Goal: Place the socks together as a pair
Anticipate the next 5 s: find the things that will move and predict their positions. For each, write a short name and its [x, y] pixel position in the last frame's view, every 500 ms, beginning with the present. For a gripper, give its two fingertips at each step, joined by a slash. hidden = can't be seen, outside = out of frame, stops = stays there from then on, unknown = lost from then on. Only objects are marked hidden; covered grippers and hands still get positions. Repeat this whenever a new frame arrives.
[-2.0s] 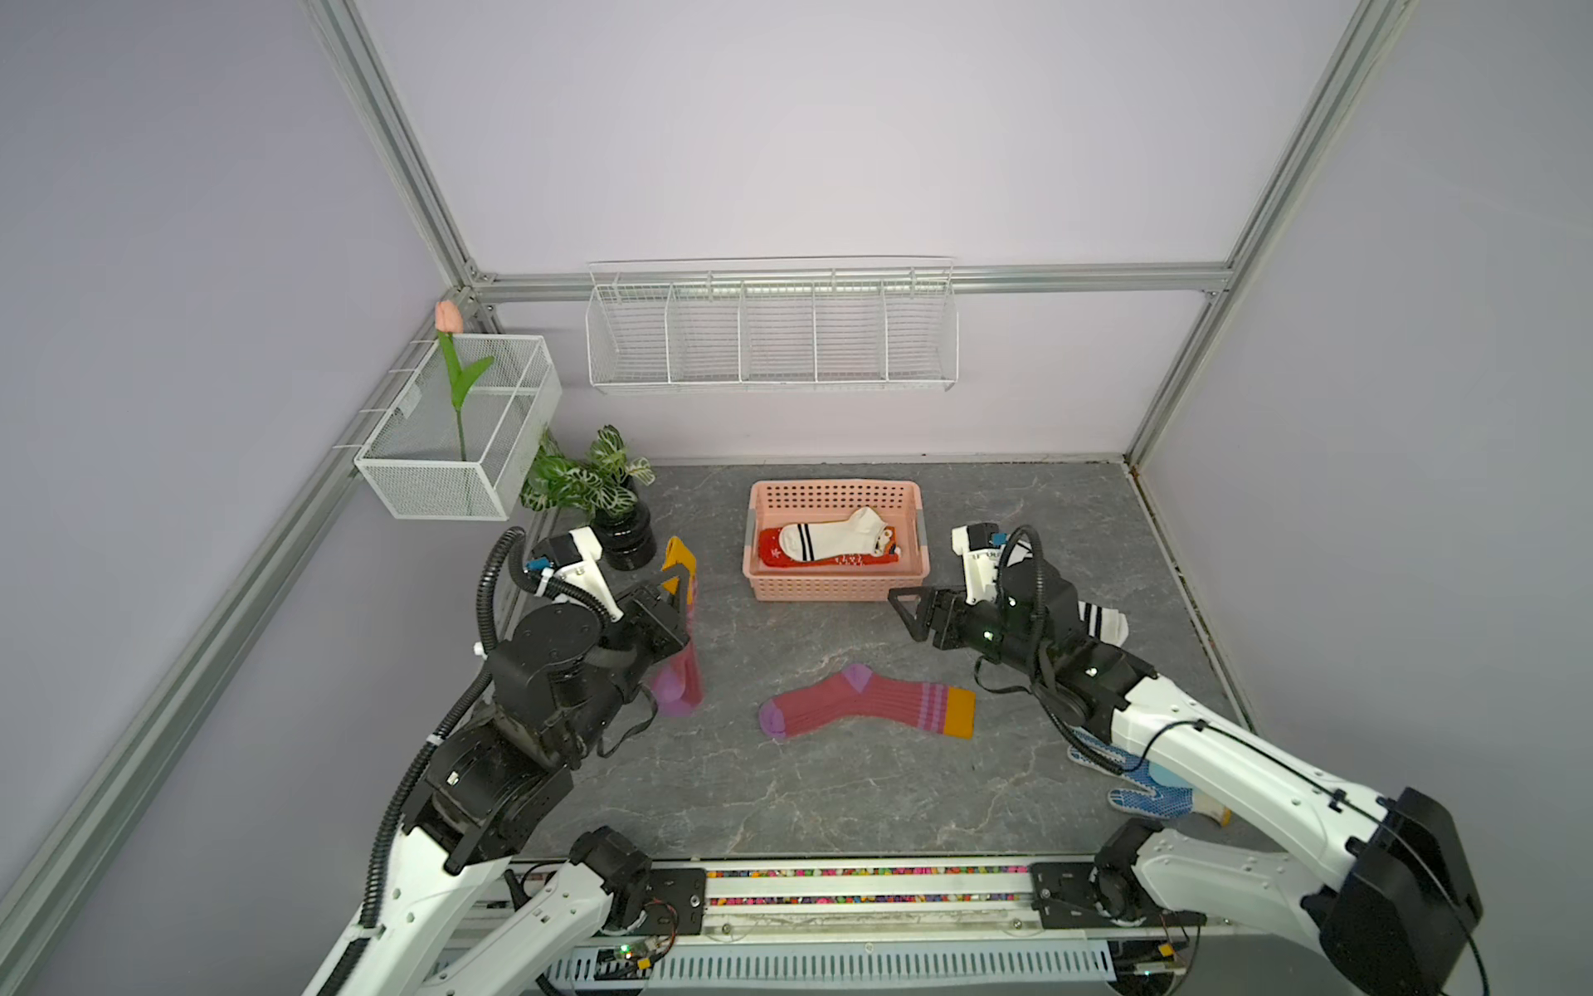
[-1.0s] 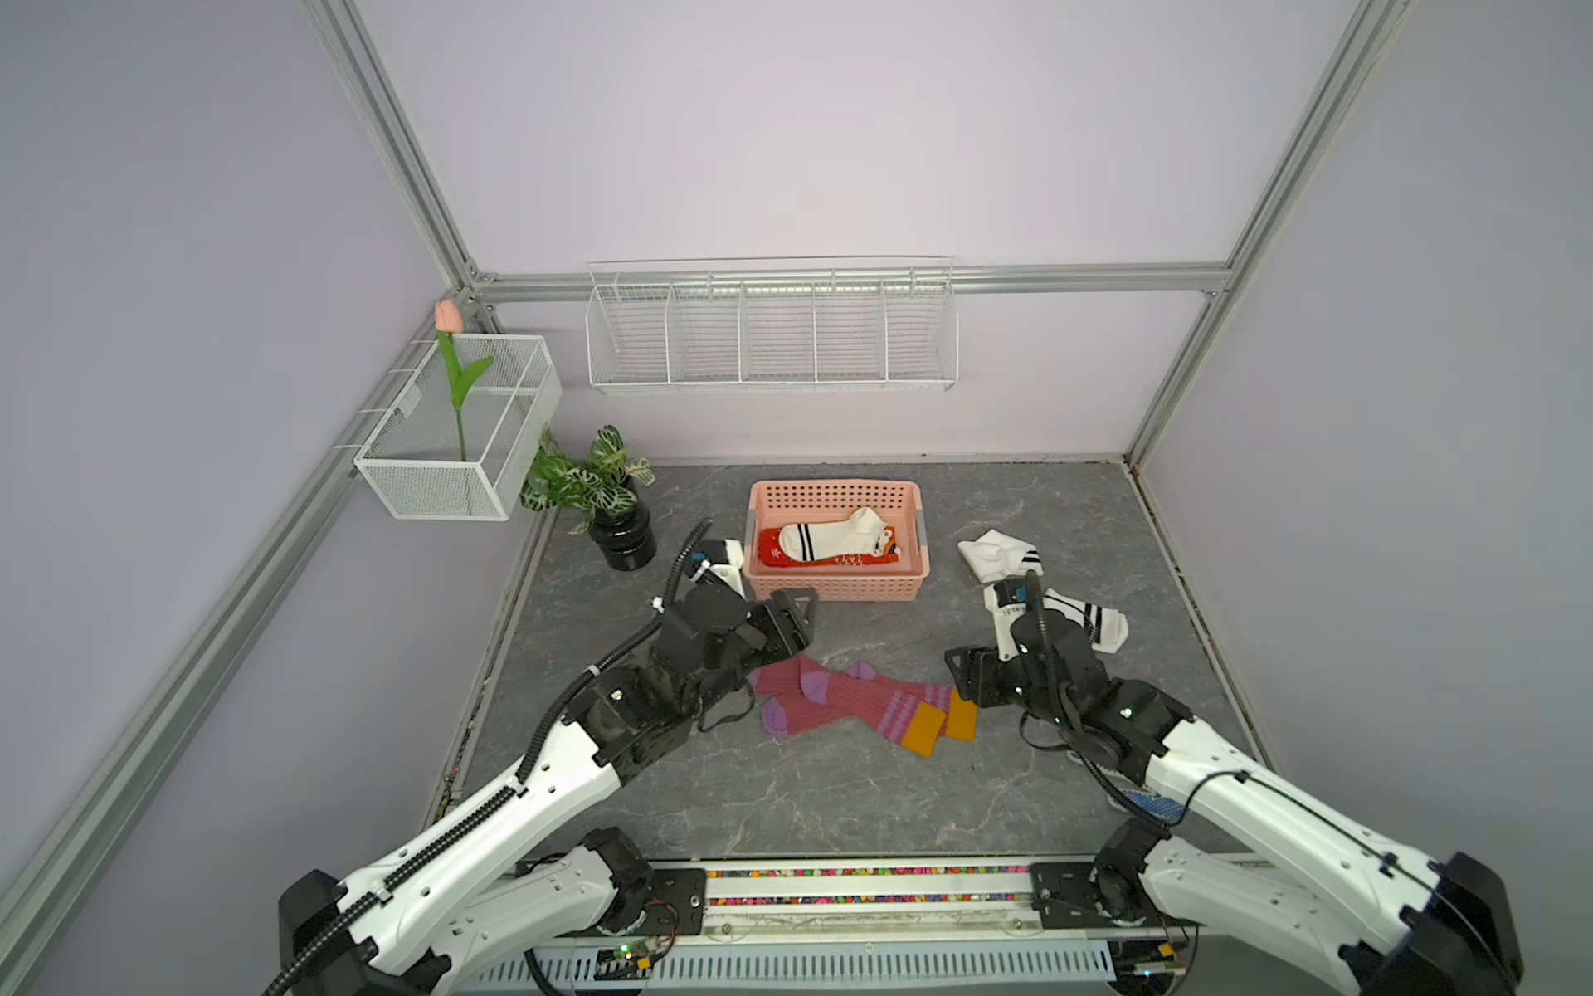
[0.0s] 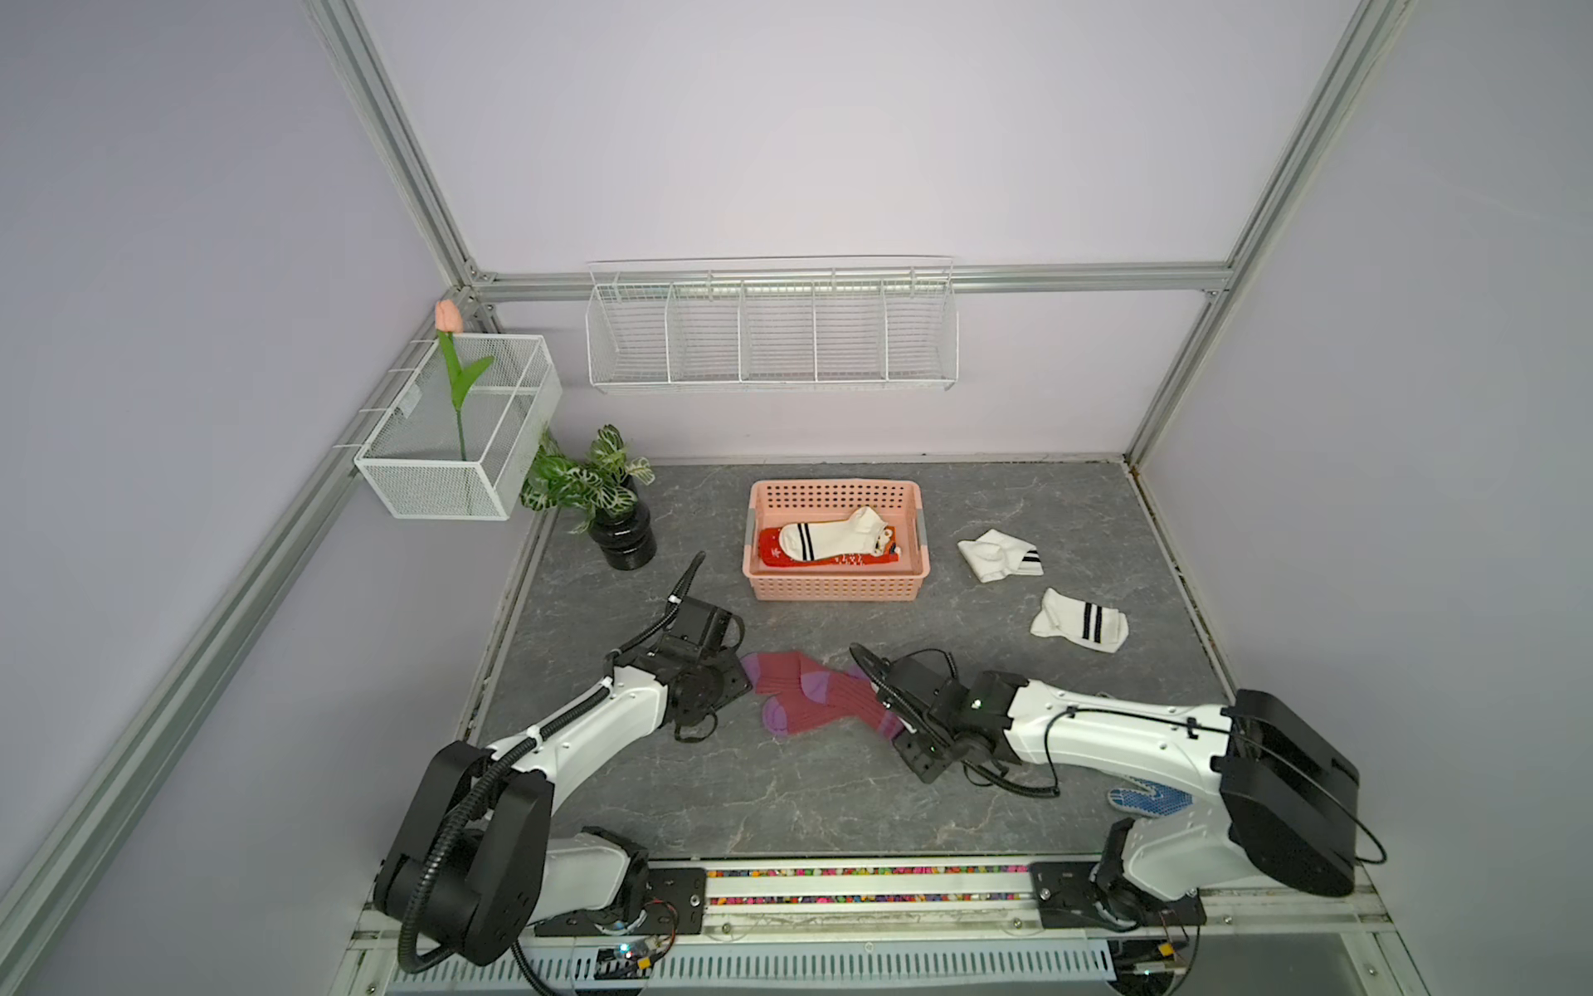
robot's left gripper: [711, 699]/[744, 679] [723, 693]/[751, 674] [735, 686]/[755, 673] [744, 681]/[748, 679] [732, 668]/[734, 667] [741, 693]/[743, 693] [757, 709]/[759, 708] [759, 721]/[762, 720] [739, 717]/[773, 707] [734, 725]/[762, 714] [744, 723]/[757, 718]
robot's right gripper: [907, 752]/[928, 731] [911, 759]/[937, 741] [911, 761]/[937, 747] [914, 752]/[921, 749] [921, 734]/[923, 733] [960, 715]/[962, 715] [971, 710]/[973, 711] [952, 696]/[978, 706] [961, 698]/[985, 708] [949, 684]/[975, 690] [940, 691]/[964, 696]

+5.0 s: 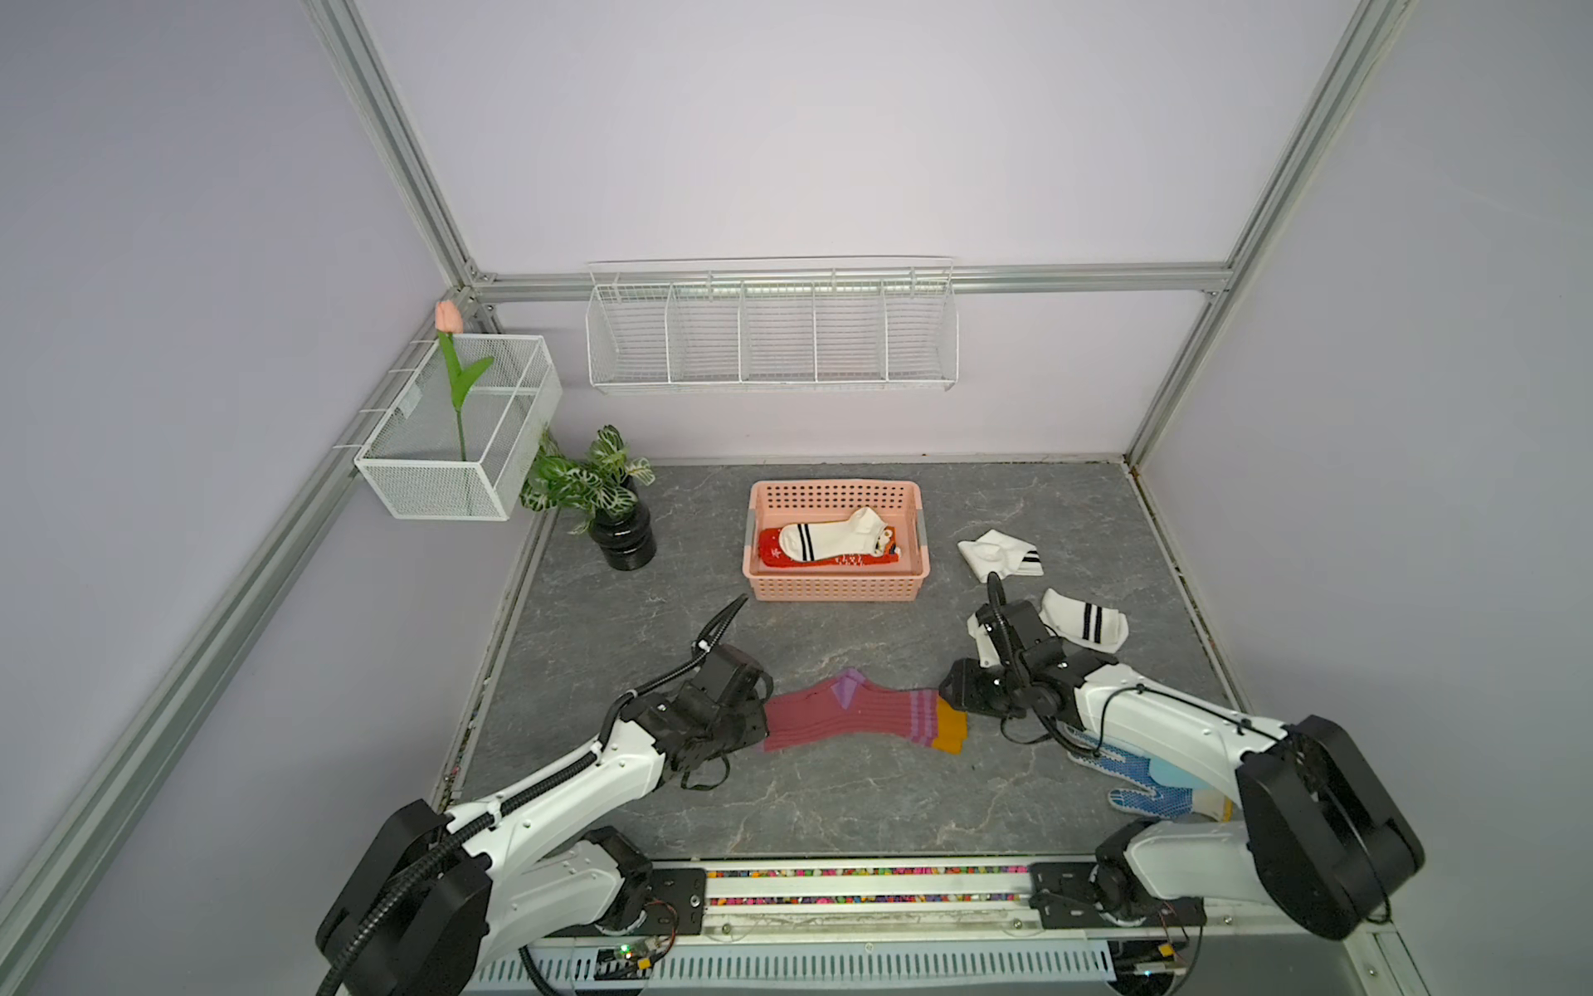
robot's left gripper: [744, 723]/[757, 718] [748, 723]/[750, 722] [752, 698]/[754, 697] [750, 683]/[752, 682] [751, 685]/[753, 685] [752, 695]/[754, 695] [753, 701]/[755, 700] [746, 712]/[766, 707] [739, 724]/[762, 719] stops
robot's right gripper: [940, 691]/[964, 696] [948, 692]/[950, 693] [956, 690]/[959, 691] [961, 679]/[963, 680] [960, 682]/[962, 683] [961, 690]/[965, 691] [957, 692]/[969, 696] [961, 705]/[981, 712] stops

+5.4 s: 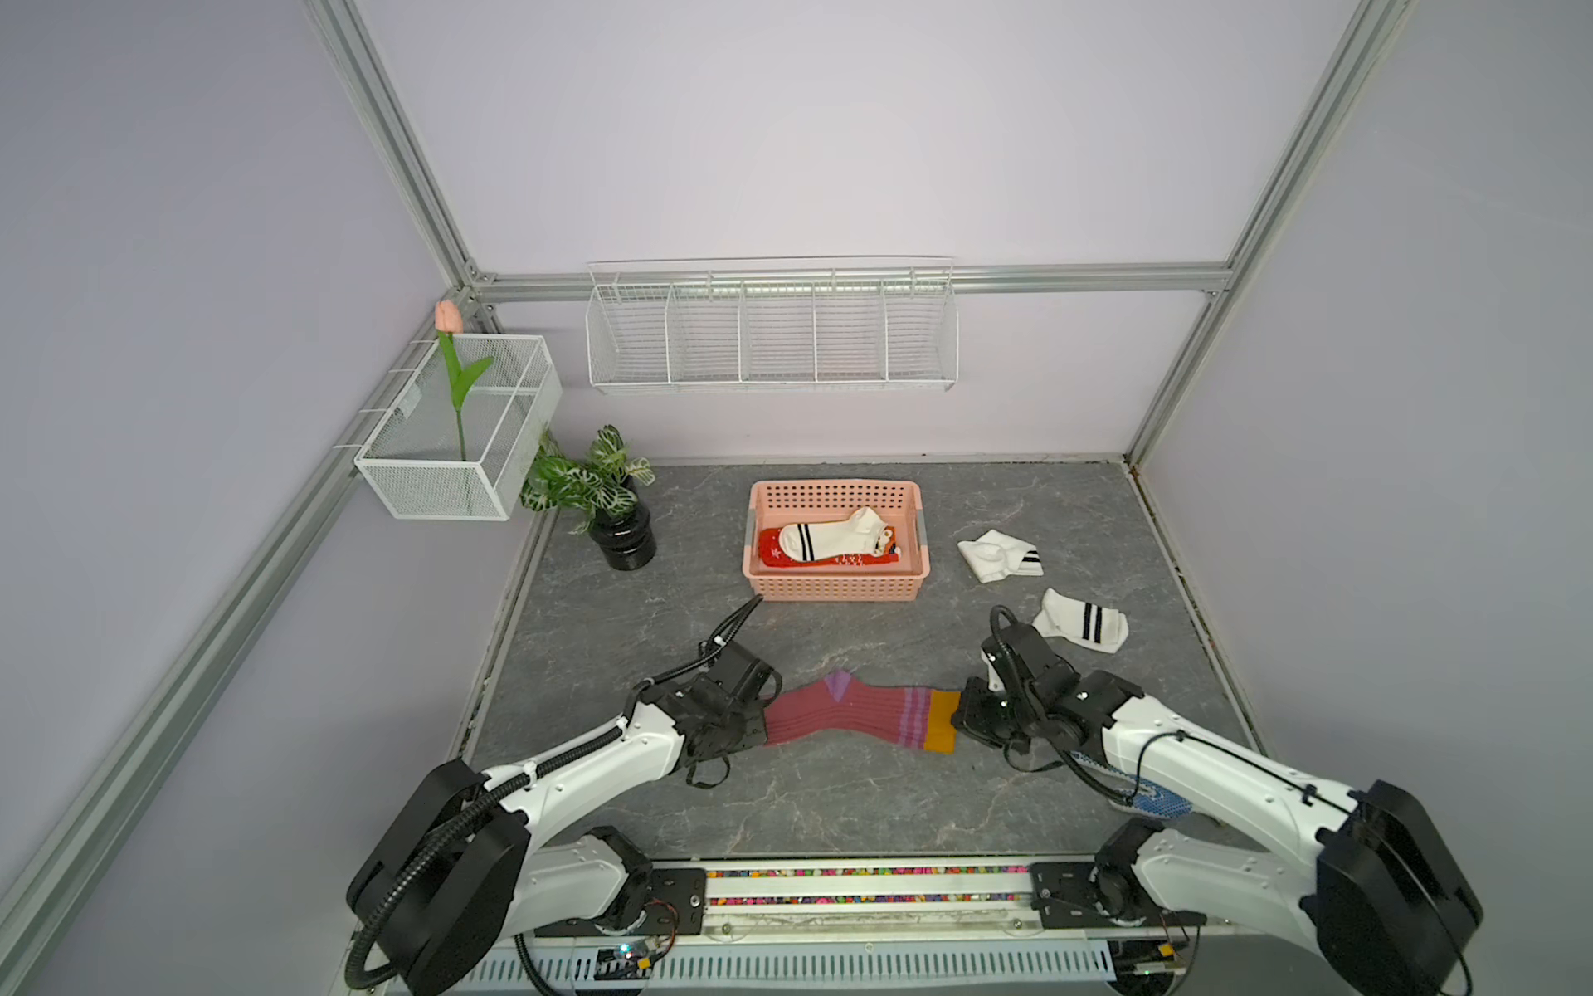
maroon sock with yellow cuff: [851, 710] [851, 712] [851, 712] [851, 711] [849, 708] [849, 710] [849, 712] [847, 714] [846, 715] [841, 709] [835, 668]
maroon sock with yellow cuff: [851, 712] [851, 714] [851, 715] [851, 714] [849, 711] [849, 713] [849, 715] [847, 716] [846, 717] [841, 711] [835, 671]
robot's right gripper: [952, 720]/[955, 722] [950, 726]/[960, 730] [948, 725]/[962, 730] [941, 730]/[953, 734] [944, 734]/[949, 736] [949, 730]/[951, 731] [946, 737]/[949, 738] [935, 744]/[961, 755] [928, 733]/[958, 746] [916, 723]/[934, 731] [922, 710]/[925, 711]

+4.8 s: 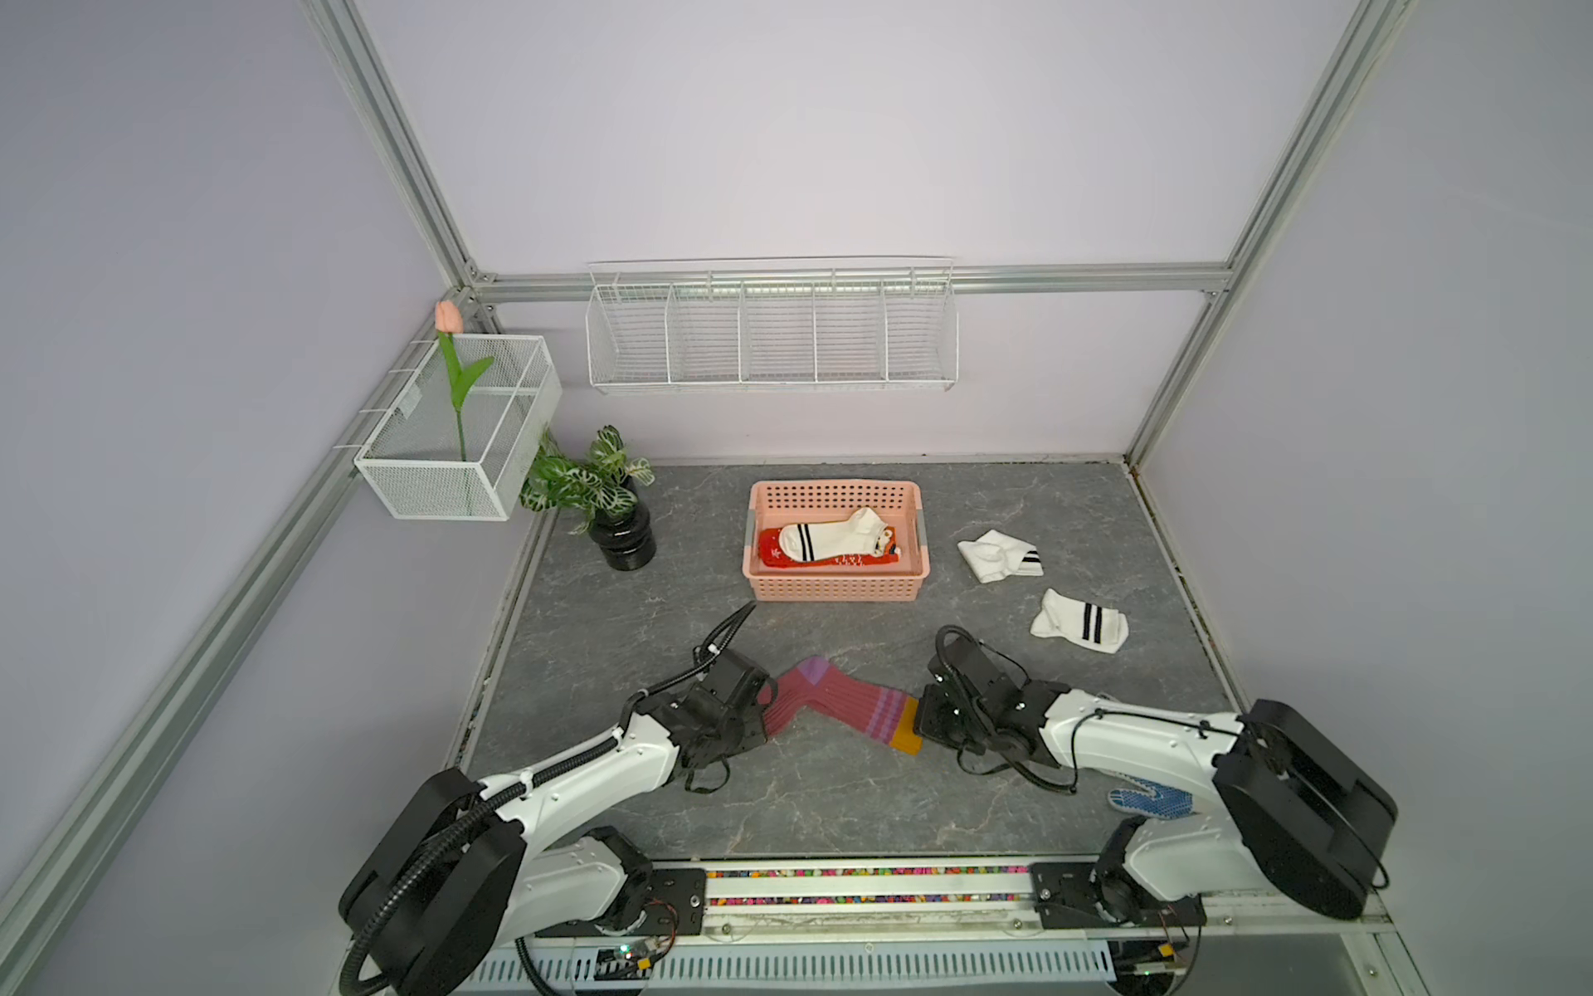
maroon sock with yellow cuff: [834, 700] [837, 620] [841, 541] [841, 522] [841, 519] [837, 530] stops
maroon sock with yellow cuff: [834, 702] [837, 624] [841, 546] [841, 527] [841, 524] [837, 533] stops
robot's left gripper: [741, 728]/[746, 727] [744, 673]/[749, 672] [754, 551]/[759, 550] [772, 511]/[776, 511] [771, 517]/[775, 517] [762, 525]/[778, 524] [745, 508]/[792, 499] [755, 558]/[795, 543] [750, 589]/[787, 571] stops
robot's right gripper: [917, 720]/[920, 721] [926, 665]/[928, 665] [940, 546]/[942, 547] [915, 515]/[917, 516] [913, 508]/[915, 509] [907, 518]/[917, 521] [929, 492]/[959, 501] [1016, 552]/[1040, 572] [980, 550]/[998, 569] [974, 548]/[989, 567] [977, 555]/[978, 557]

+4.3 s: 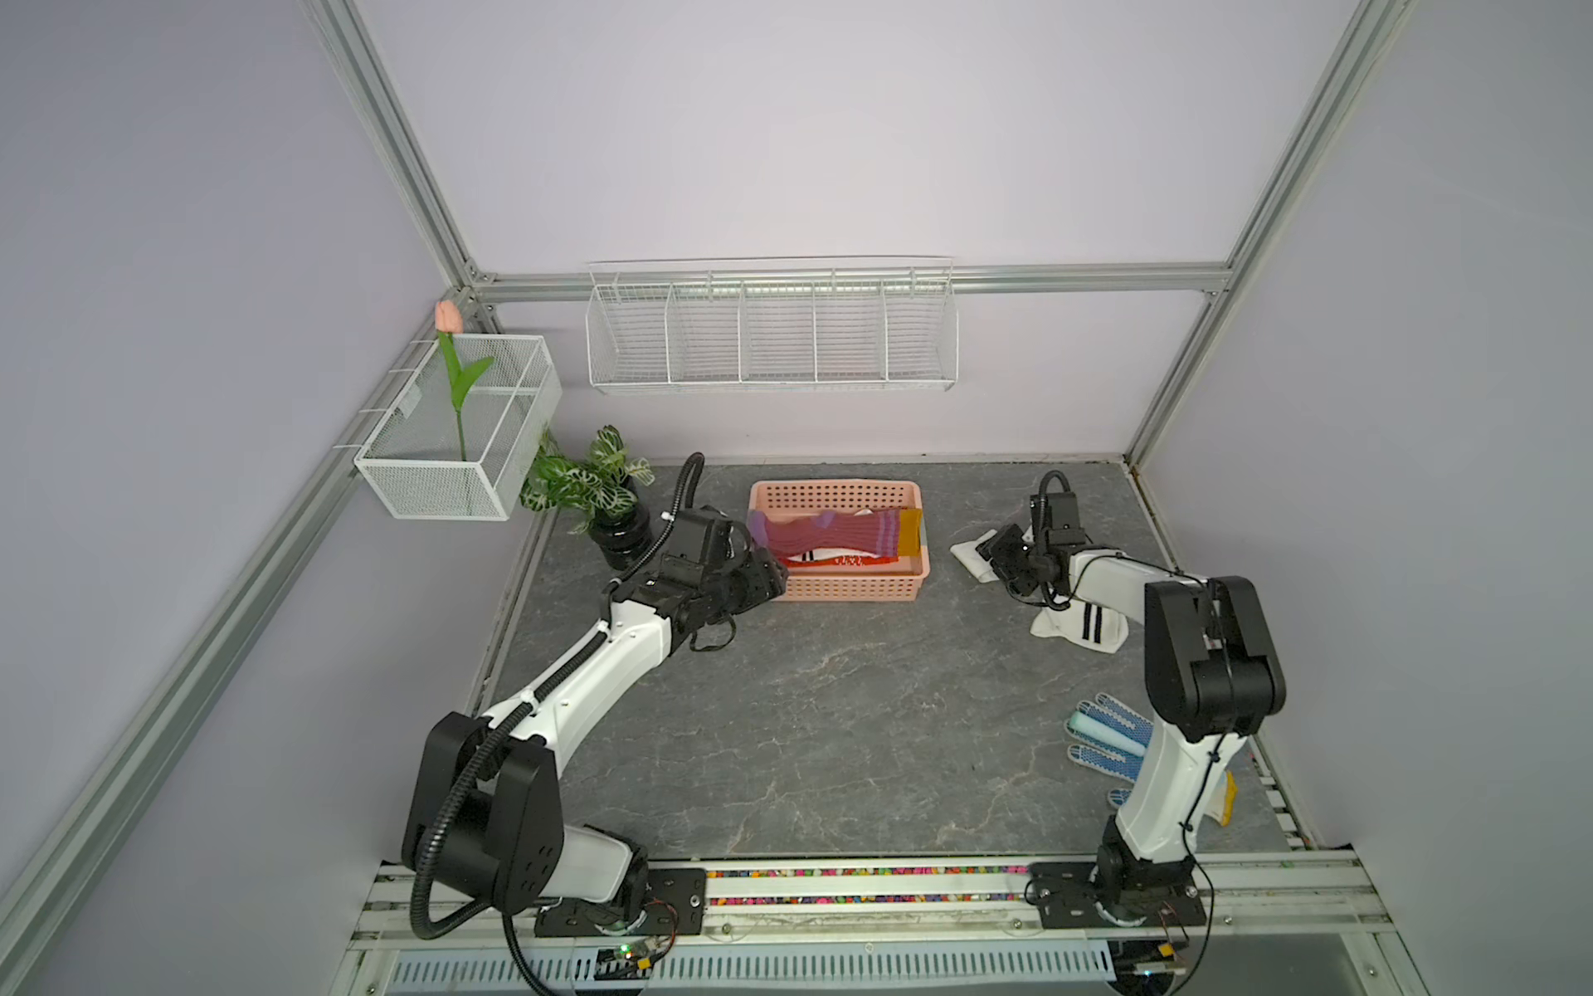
white sock with black stripes: [993, 558] [996, 553] [998, 548] [968, 578] [967, 618] [875, 666] [901, 685] [901, 685] [900, 683] [899, 677] [841, 655]
robot's left gripper: [750, 591]/[787, 572] [750, 593]/[787, 574] [745, 596]/[781, 577] [750, 614]/[786, 596] [741, 635]/[777, 617] [726, 644]/[763, 625] [743, 664]/[780, 647] [808, 713]/[839, 705] [827, 724]/[846, 719] [822, 703]/[823, 702] [746, 677]/[769, 668]
robot's right gripper: [977, 548]/[993, 567] [974, 552]/[977, 556] [981, 528]/[983, 529] [1016, 526]/[1019, 527] [953, 591]/[956, 591] [928, 604]/[931, 605] [1026, 642]/[1069, 663] [1055, 633]/[1095, 654] [1078, 633]/[1117, 657] [1100, 643]/[1128, 665] [1113, 621]/[1130, 635]

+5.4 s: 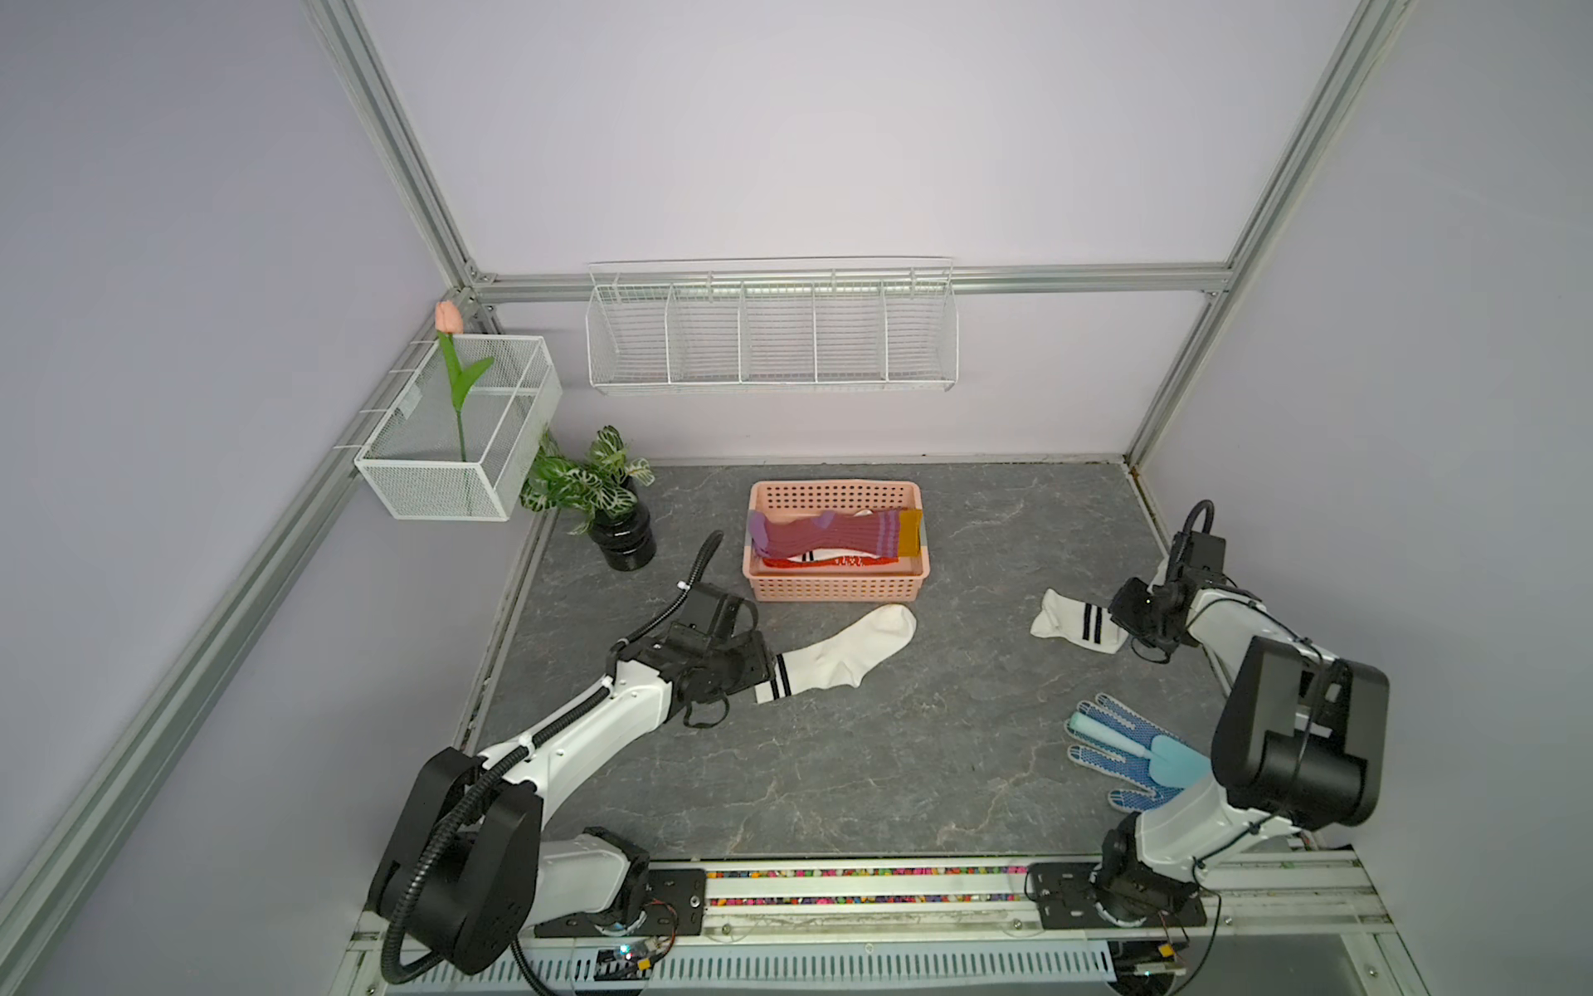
white sock with black stripes: [1080, 622] [1078, 620] [1073, 620] [1073, 620] [1070, 620] [1060, 615] [1070, 608] [988, 655] [905, 702] [841, 742] [841, 742]
robot's left gripper: [738, 674]/[774, 659] [740, 672]/[775, 658] [740, 675]/[775, 660] [740, 675]/[775, 660] [740, 678]/[774, 662] [740, 678]/[774, 663] [745, 672]/[779, 656] [761, 667]/[794, 650] [752, 670]/[786, 651] [704, 700]/[739, 674] [703, 717]/[738, 692]
robot's right gripper: [1115, 614]/[1128, 623] [1109, 627]/[1118, 634] [1104, 625]/[1111, 629] [1100, 622]/[1109, 628] [1098, 623]/[1107, 628] [1091, 614]/[1093, 616] [1076, 566]/[1078, 566] [1008, 596]/[1011, 596] [900, 658]/[903, 657] [787, 722]/[796, 719] [821, 674]/[843, 671]

